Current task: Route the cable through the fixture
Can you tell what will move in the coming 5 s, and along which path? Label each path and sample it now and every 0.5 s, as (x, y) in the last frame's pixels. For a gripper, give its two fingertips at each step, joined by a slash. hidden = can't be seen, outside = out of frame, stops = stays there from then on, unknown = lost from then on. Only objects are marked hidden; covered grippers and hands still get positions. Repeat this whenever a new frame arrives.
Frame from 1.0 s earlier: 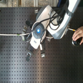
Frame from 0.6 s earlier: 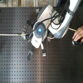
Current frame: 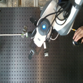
white cable: (42, 33) (44, 32) (44, 32) (44, 31) (44, 31) (44, 33) (44, 32) (44, 33) (43, 33) (43, 32) (42, 31)
robot's right gripper: (44, 34)/(45, 33) (48, 33)/(48, 32) (49, 33)/(50, 33) (48, 33)/(48, 32) (48, 32)/(48, 31) (48, 34)/(49, 33) (49, 33)/(49, 32) (48, 35)/(48, 34) (47, 34)/(47, 33) (47, 33)/(47, 32) (47, 32)/(47, 32)

